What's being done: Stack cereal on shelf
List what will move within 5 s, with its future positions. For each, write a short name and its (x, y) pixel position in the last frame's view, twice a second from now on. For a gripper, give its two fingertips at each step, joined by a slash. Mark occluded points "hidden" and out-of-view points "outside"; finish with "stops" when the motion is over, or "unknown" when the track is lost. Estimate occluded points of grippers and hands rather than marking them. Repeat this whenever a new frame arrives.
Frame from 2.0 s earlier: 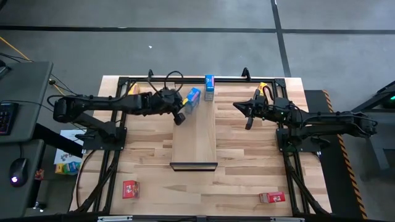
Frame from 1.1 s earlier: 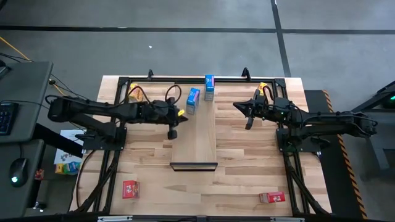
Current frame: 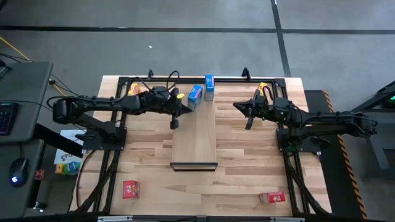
blue cereal box: (195, 97) (195, 97) (195, 97) (195, 96) (195, 94) (195, 92) stops
robot's left gripper: (192, 111)/(192, 111) (187, 115)/(187, 115) (187, 117)/(187, 117) (196, 108)/(196, 108) (197, 102)/(197, 102) (198, 103)/(198, 103) (187, 91)/(187, 91) (190, 96)/(190, 96) (180, 90)/(180, 90) (168, 91)/(168, 91) (169, 93)/(169, 93)
robot's right gripper: (233, 103)/(233, 103) (233, 103)/(233, 103) (233, 103)/(233, 103) (233, 103)/(233, 103) (233, 103)/(233, 103) (233, 103)/(233, 103) (233, 103)/(233, 103) (234, 103)/(234, 103) (234, 101)/(234, 101) (246, 84)/(254, 80) (258, 84)/(271, 85)

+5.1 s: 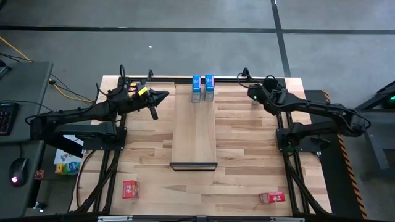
yellow cereal box: (260, 93) (260, 93) (261, 93) (261, 93) (255, 97) (233, 112) (217, 107) (212, 105) (211, 107) stops
robot's right gripper: (258, 84)/(271, 86) (257, 87)/(269, 89) (256, 91)/(267, 94) (260, 92)/(264, 94) (251, 96)/(256, 95) (230, 112)/(233, 108) (215, 105)/(219, 102) (211, 104)/(216, 102) (211, 106)/(215, 104) (209, 110)/(213, 108) (209, 111)/(212, 108)

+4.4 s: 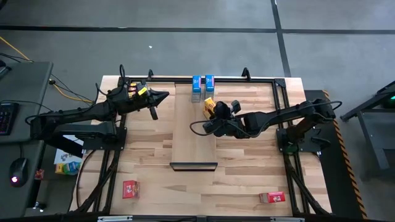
robot's right gripper: (209, 110)/(213, 107) (209, 111)/(212, 108) (209, 111)/(212, 108) (208, 110)/(212, 107) (208, 109)/(212, 106) (205, 111)/(213, 105) (202, 115)/(210, 106) (212, 111)/(220, 102) (234, 110)/(239, 107) (224, 114)/(224, 114) (218, 113)/(218, 113)

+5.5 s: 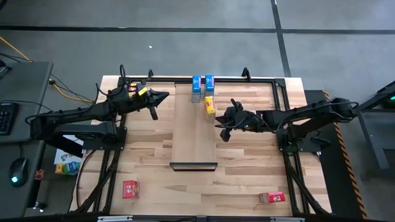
yellow cereal box: (135, 94) (135, 94) (135, 94) (135, 94) (135, 94) (135, 94) (135, 94) (135, 94) (136, 94) (141, 87) (153, 89)
robot's left gripper: (169, 93)/(169, 93) (169, 94)/(169, 94) (156, 88)/(159, 91) (138, 92)/(146, 97) (126, 85)/(136, 88) (128, 85)/(138, 87) (127, 87)/(137, 89) (129, 90)/(138, 92) (131, 92)/(139, 94) (137, 90)/(140, 91) (144, 79)/(148, 80)
robot's right gripper: (216, 118)/(216, 118) (217, 118)/(217, 118) (235, 104)/(235, 104) (241, 96)/(244, 93) (242, 95)/(248, 91) (242, 96)/(247, 92) stops

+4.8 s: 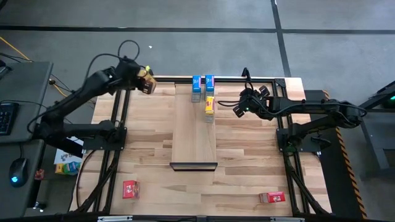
yellow cereal box: (146, 81) (164, 102) (185, 115) (191, 114) stops
robot's left gripper: (142, 80)/(145, 82) (161, 98)/(163, 101) (181, 110)/(182, 115) (190, 109)/(190, 114) (189, 108)/(189, 117) (189, 103)/(189, 114) (180, 101)/(181, 111) (171, 102)/(173, 112) (175, 119)/(176, 125) (187, 124)/(187, 124) (184, 117)/(184, 117)

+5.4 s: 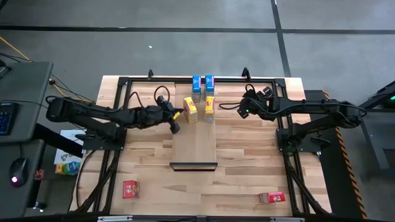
robot's left gripper: (183, 110)/(183, 110) (186, 108)/(186, 108) (191, 107)/(191, 107) (183, 104)/(183, 104) (180, 109)/(180, 109) (170, 100)/(170, 100) (166, 95)/(166, 95) (169, 103)/(169, 103) (168, 99)/(168, 99) stops
robot's right gripper: (246, 99)/(252, 95) (246, 99)/(251, 95) (246, 99)/(251, 95) (246, 99)/(251, 95) (246, 101)/(251, 97) (245, 107)/(248, 102) (240, 108)/(244, 102) (241, 134)/(243, 128) (251, 155)/(255, 149) (249, 171)/(254, 160) (267, 190)/(274, 179)

